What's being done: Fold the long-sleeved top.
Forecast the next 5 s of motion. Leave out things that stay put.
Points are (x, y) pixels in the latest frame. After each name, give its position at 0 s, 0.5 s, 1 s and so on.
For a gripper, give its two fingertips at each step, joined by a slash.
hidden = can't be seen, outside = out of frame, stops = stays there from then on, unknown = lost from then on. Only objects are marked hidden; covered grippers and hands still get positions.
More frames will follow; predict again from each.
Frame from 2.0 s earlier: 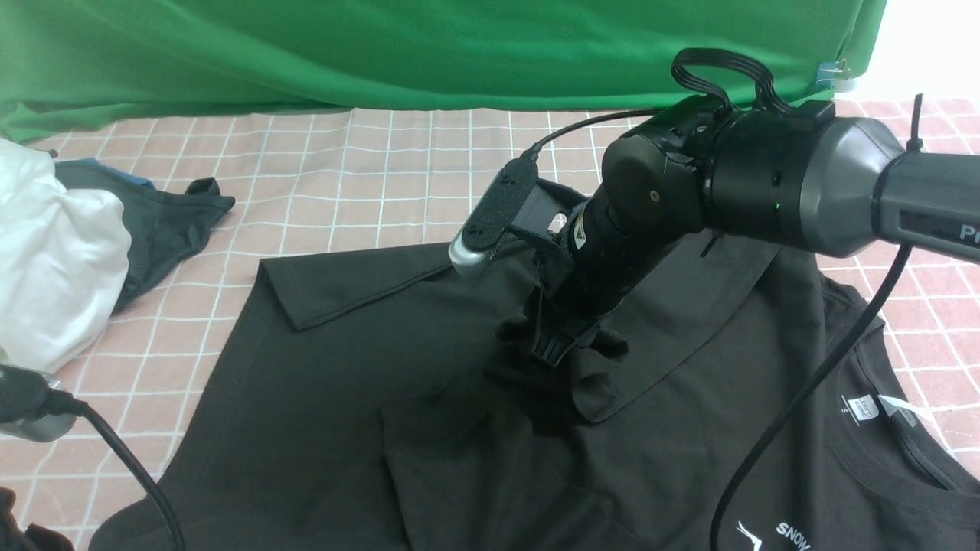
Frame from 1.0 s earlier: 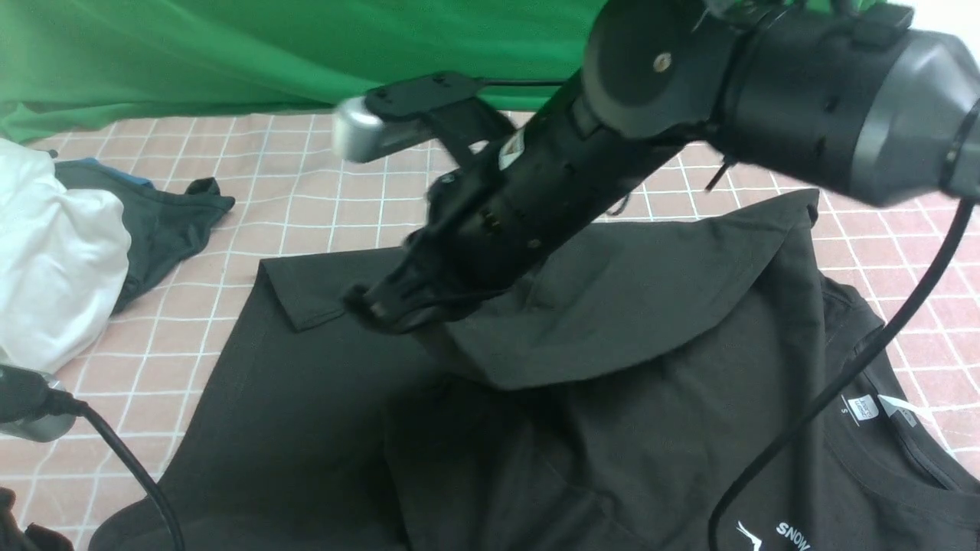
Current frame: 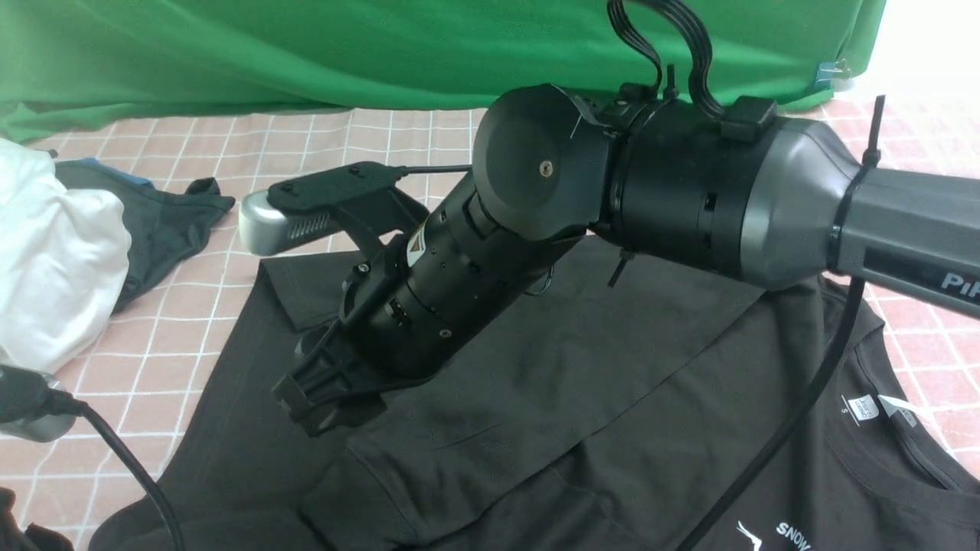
black long-sleeved top: (570, 407) (570, 407) (570, 407) (570, 407) (570, 407) (576, 399) (583, 388) stops
robot's right gripper: (337, 435)/(386, 412) (594, 284)/(609, 273) (838, 274)/(882, 281) (779, 294)/(822, 321) (765, 278)/(799, 304) (795, 248)/(800, 252) (827, 224)/(835, 228) (866, 255)/(917, 265) outside/(786, 513) outside outside

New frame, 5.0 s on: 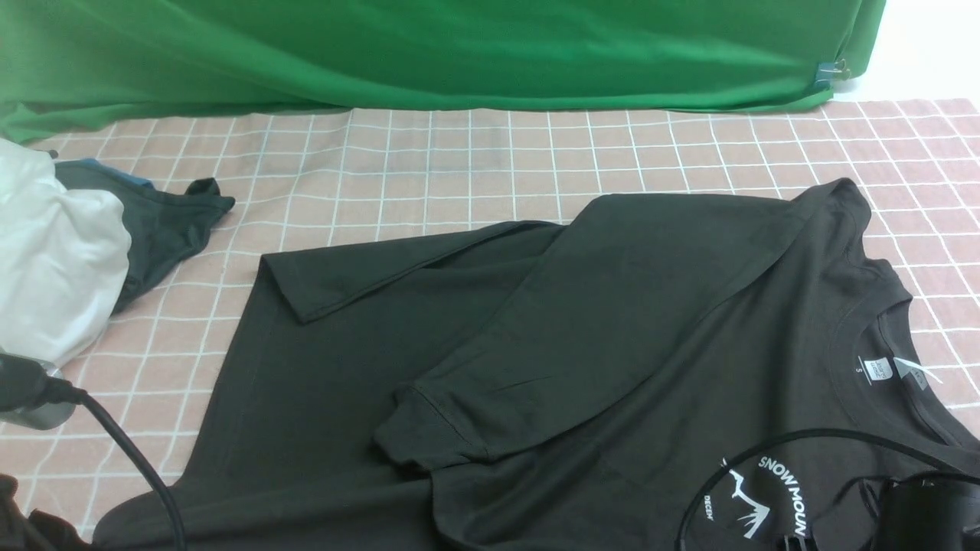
robot's right gripper: outside outside outside outside outside (471, 402)/(492, 367) (363, 349)/(365, 346) (339, 361)/(341, 359) (379, 305)/(381, 303) (388, 340)/(390, 339) (354, 249)/(360, 246)

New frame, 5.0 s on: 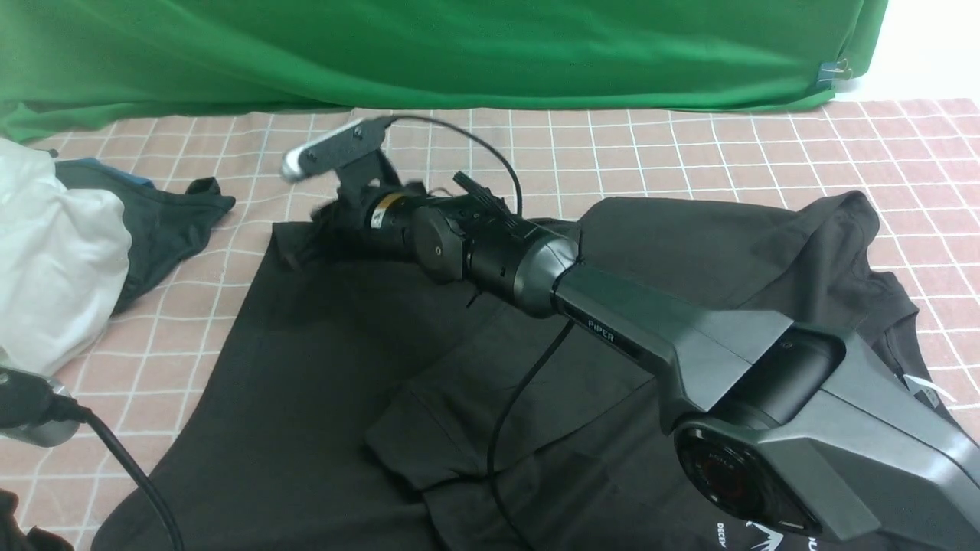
robot's right gripper: (354, 249)/(360, 246) (362, 253)/(373, 250) (327, 310)/(332, 309) (413, 191)/(420, 192) (399, 220)/(413, 219) (397, 275)/(411, 274) (273, 221)/(289, 216) (395, 212)/(408, 208) (645, 237)/(650, 232) outside outside

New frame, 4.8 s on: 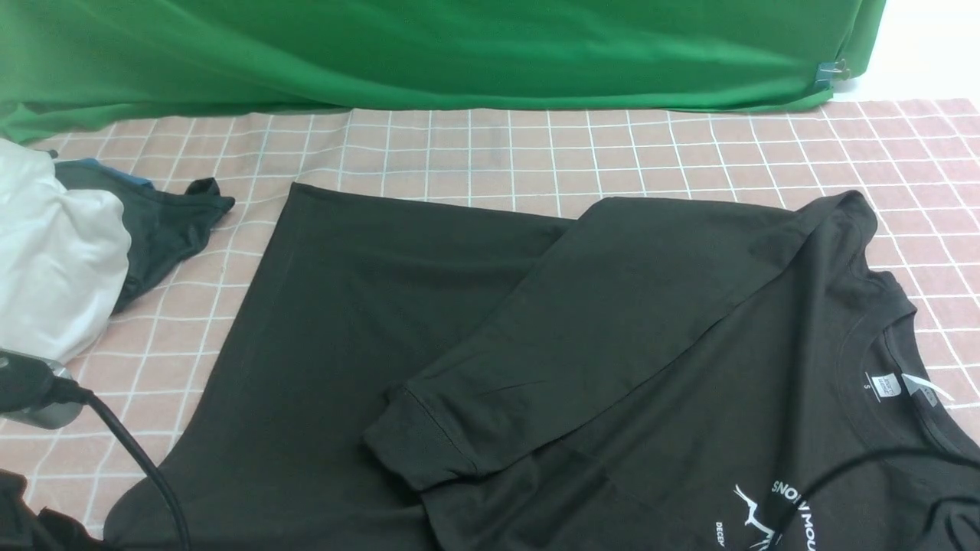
black long-sleeved top: (567, 386) (567, 386) (567, 386) (568, 387) (576, 390) (587, 382) (592, 366) (597, 341) (600, 318) stops
robot's left gripper: outside outside outside outside outside (141, 438)/(149, 439) (221, 309)/(227, 310) (269, 232)/(274, 233) (280, 216)/(286, 217) (259, 180)/(306, 192) (390, 210)/(391, 210)
robot's right gripper: outside outside outside outside outside outside (884, 435)/(890, 432) (865, 337)/(870, 335) (823, 321)/(847, 311) (822, 279)/(848, 272) (723, 384)/(726, 384)

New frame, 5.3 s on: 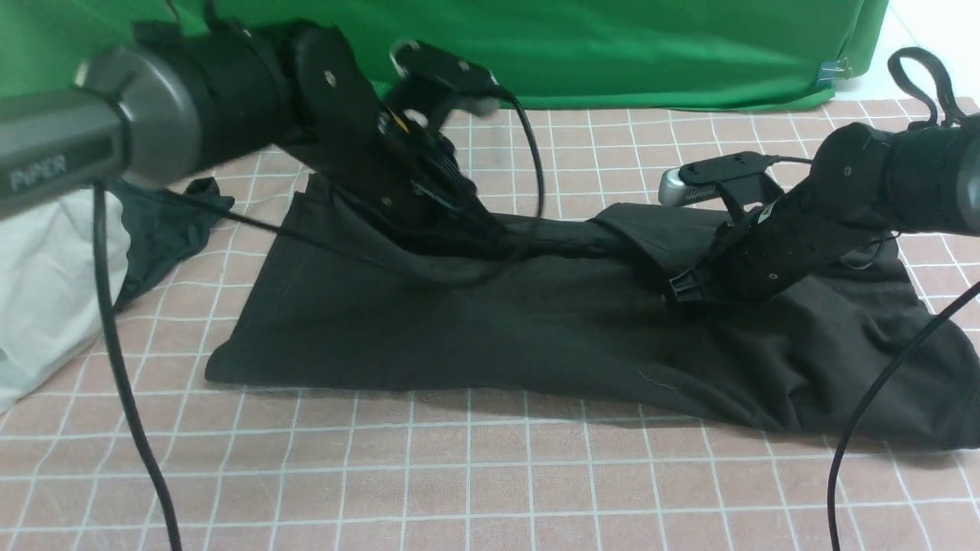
black long-sleeved top: (600, 317) (601, 316) (603, 313) (603, 312) (603, 312) (602, 312) (636, 285) (670, 259) (686, 243) (630, 271) (585, 295)
robot's left gripper: (469, 265)/(471, 266) (489, 348)/(490, 349) (475, 345)/(477, 346) (483, 325)/(485, 326) (482, 330)/(484, 331) (474, 334)/(475, 335) (463, 269)/(464, 270) (371, 235)/(373, 236) (342, 226)/(344, 227) stops
robot's right gripper: (715, 373)/(718, 373) (721, 267)/(724, 266) (825, 240)/(836, 239) (917, 371)/outside (879, 408)/(958, 426) (888, 398)/(898, 400) outside outside (796, 61)/(804, 67) (598, 142)/(606, 148) (502, 169)/(546, 198)

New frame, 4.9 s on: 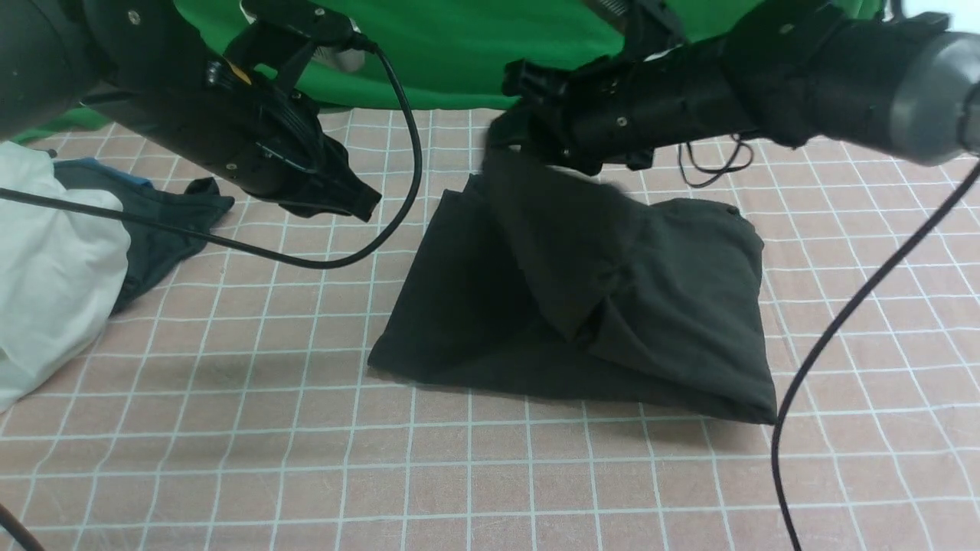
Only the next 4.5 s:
robot's left gripper: (342, 227)/(344, 228) (364, 227)/(365, 228) (401, 324)/(428, 328) (421, 342)/(475, 336) (406, 380)/(445, 379) (402, 382)/(438, 380) (416, 349)/(419, 349) (374, 307)/(377, 308) (355, 307)/(384, 321) (348, 195)/(358, 199)
robot's right gripper: (515, 177)/(544, 196) (629, 180)/(653, 183) (655, 283)/(660, 282) (655, 283)/(660, 282) (655, 285)/(659, 284) (655, 287)/(659, 286) (657, 285)/(662, 285) (703, 296)/(713, 293) (759, 268)/(815, 271) (730, 331)/(782, 342)

